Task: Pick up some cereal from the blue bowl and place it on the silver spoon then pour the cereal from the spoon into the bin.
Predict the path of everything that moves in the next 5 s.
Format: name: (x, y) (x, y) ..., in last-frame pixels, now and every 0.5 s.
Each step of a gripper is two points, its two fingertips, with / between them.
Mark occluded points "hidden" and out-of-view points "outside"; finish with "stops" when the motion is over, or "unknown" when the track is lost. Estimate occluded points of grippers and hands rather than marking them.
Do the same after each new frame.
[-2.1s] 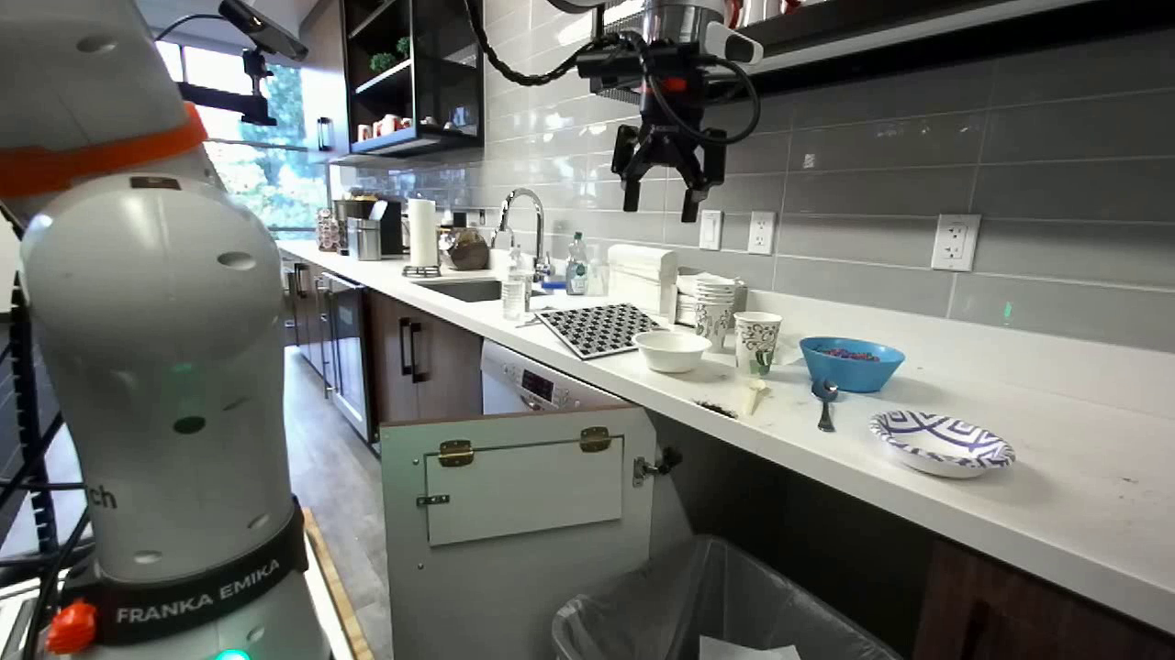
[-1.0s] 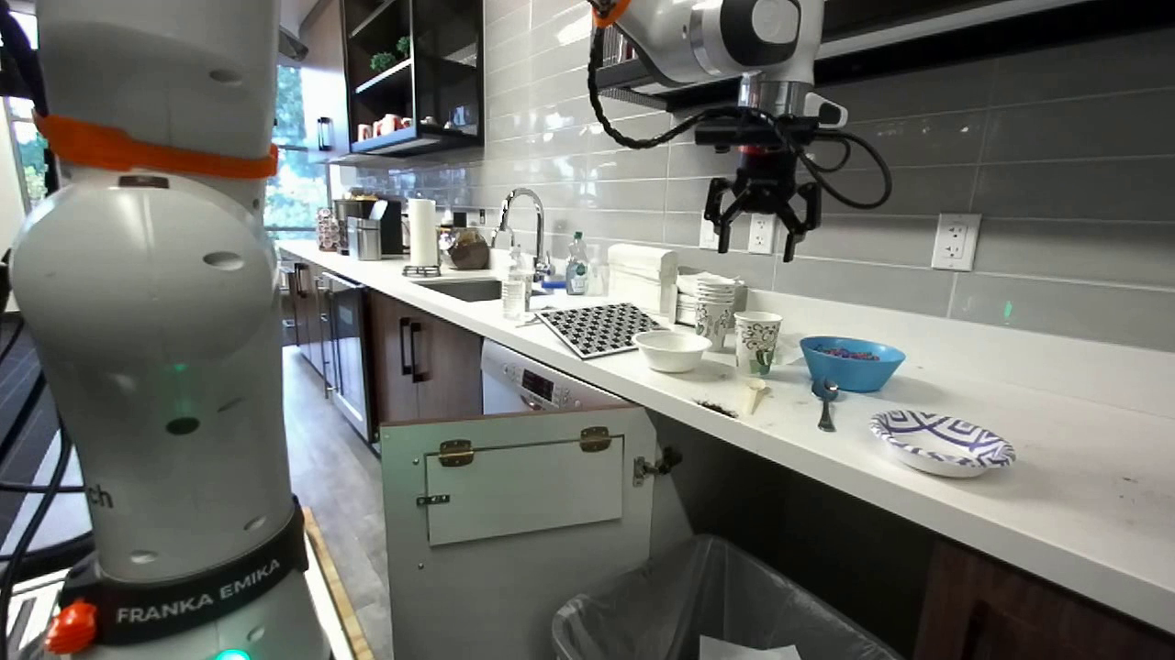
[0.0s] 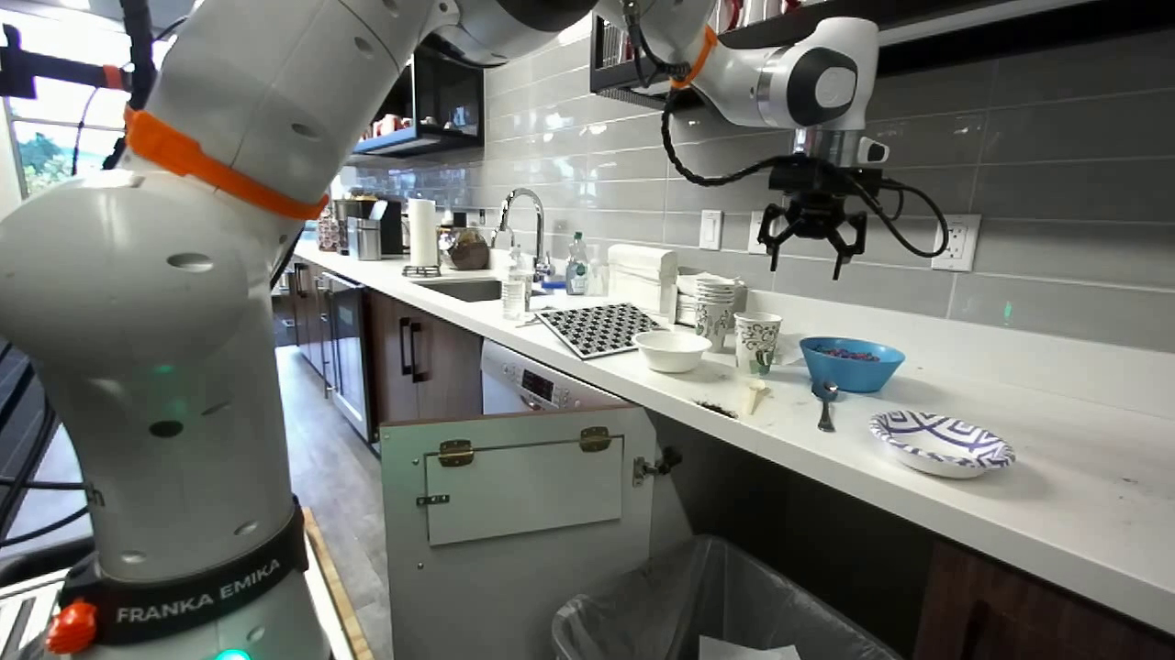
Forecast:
gripper: (834, 278)/(777, 271) (848, 289)/(793, 285) (863, 315)/(810, 309) (866, 335)/(814, 327) (870, 349)/(819, 341) (870, 355)/(819, 348) (877, 361)/(824, 356) (872, 369)/(830, 365) (857, 370)/(845, 369) (856, 368)/(848, 368) (858, 345)/(850, 344)

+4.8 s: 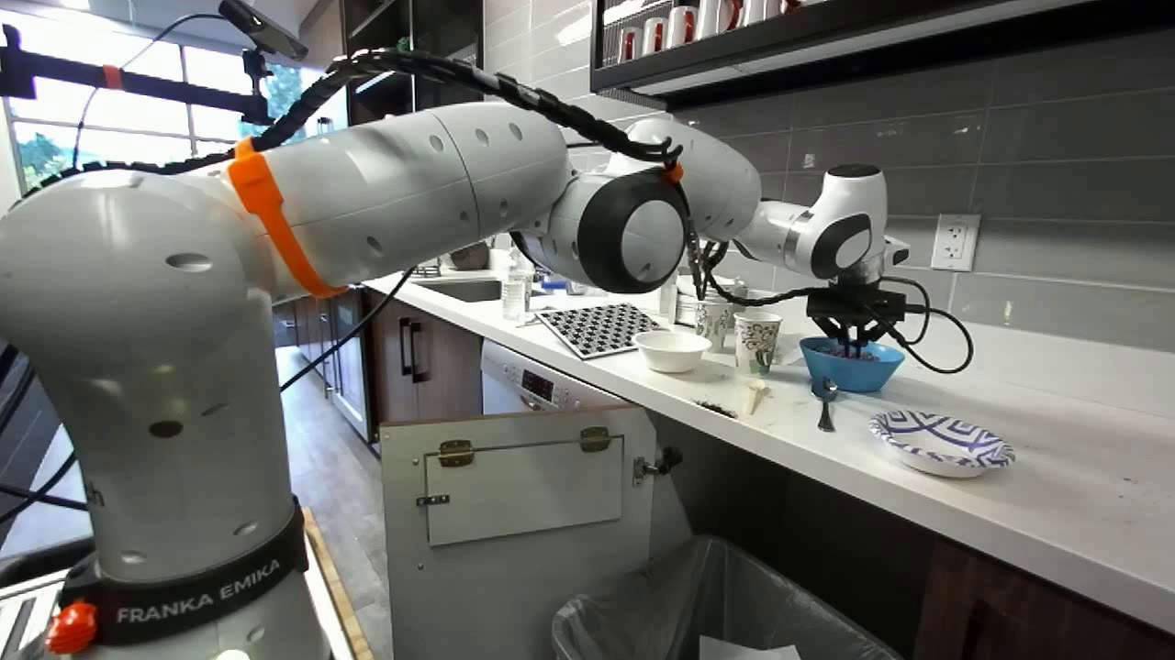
small cereal pieces: (852, 354) (853, 339) (852, 327) (837, 336) (829, 352) (825, 367) (822, 378) (821, 385) stops
gripper: (857, 355)/(849, 354) (863, 333)/(855, 332) (858, 329)/(849, 329) (842, 340)/(834, 339) (833, 359)/(825, 358) (833, 372)/(824, 370) (831, 381)/(823, 379) (827, 388)/(819, 385) (831, 389)/(823, 387) (827, 387)/(819, 384) (829, 388)/(811, 383)

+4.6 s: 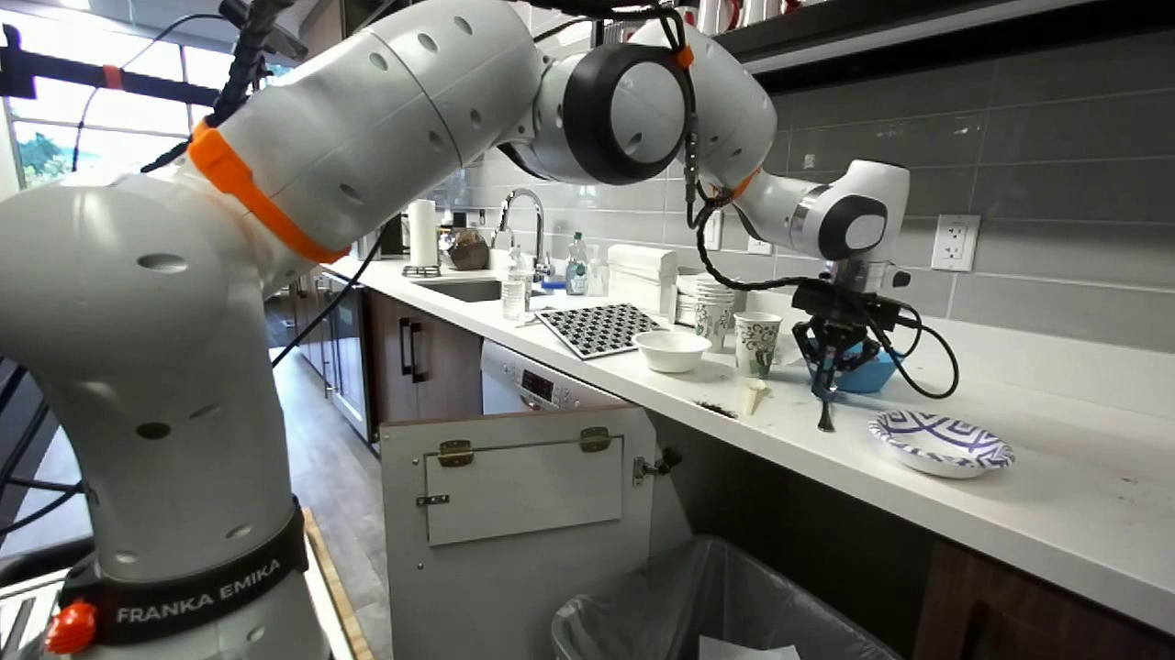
gripper: (827, 386)/(819, 384) (832, 388)/(808, 381) (853, 383)/(799, 369) (864, 353)/(809, 343) (874, 329)/(819, 324) (870, 353)/(816, 346) (869, 354)/(817, 348) (875, 358)/(823, 353) (867, 367)/(830, 363) (853, 369)/(844, 369) (854, 363)/(847, 363)

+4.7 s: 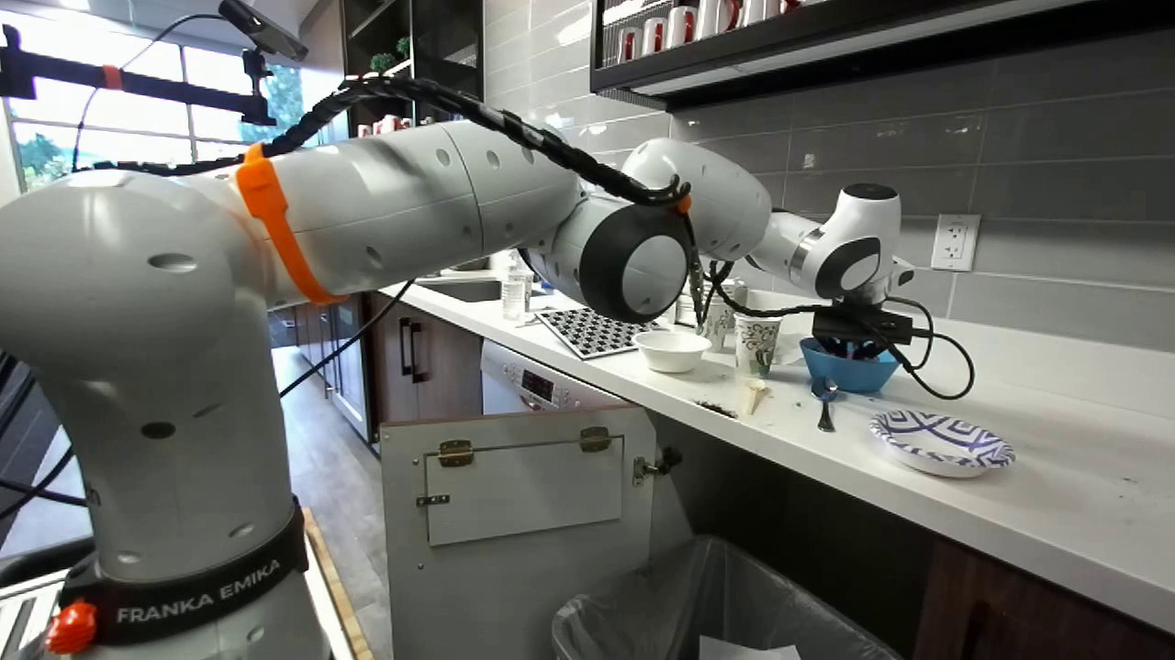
gripper: (852, 369)/(845, 369) (858, 349)/(852, 349) (858, 327)/(851, 327) (842, 327)/(836, 326) (834, 336)/(828, 335) (834, 349)/(827, 347) (831, 361)/(824, 359) (829, 371)/(823, 369) (830, 382)/(823, 380) stops

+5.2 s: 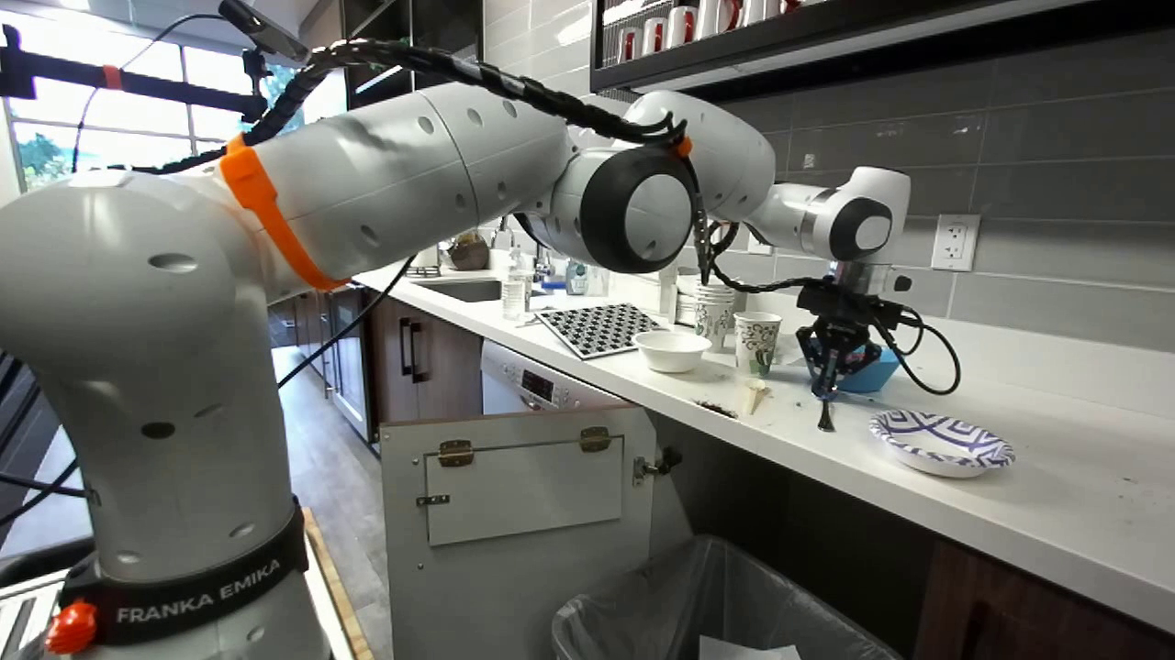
gripper: (830, 391)/(823, 389) (832, 391)/(825, 389) (830, 394)/(823, 391) (846, 394)/(809, 383) (855, 383)/(806, 370) (873, 365)/(817, 353) (872, 366)/(817, 354) (876, 393)/(816, 383) (851, 396)/(792, 389) stops

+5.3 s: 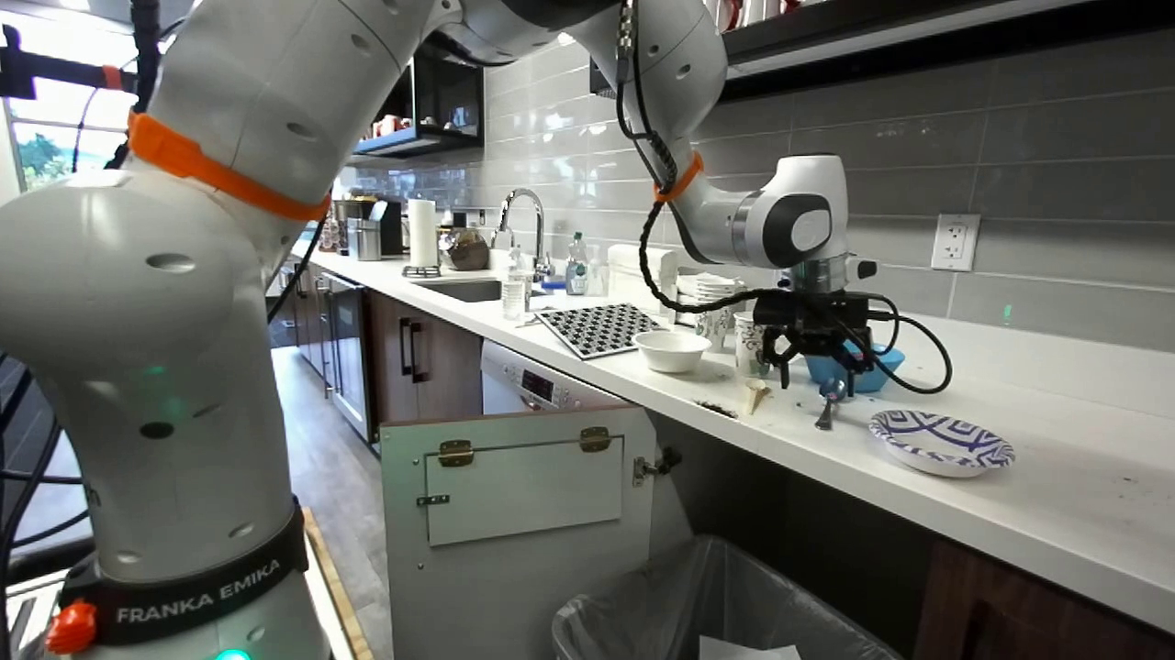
gripper: (848, 392)/(788, 387) (855, 395)/(794, 387) (859, 399)/(797, 388) (862, 407)/(802, 395) (858, 414)/(804, 403) (852, 411)/(825, 406) (842, 408)/(836, 407) (842, 408)/(836, 407) (846, 409)/(840, 408) (838, 402)/(832, 402) (823, 401)/(817, 401)

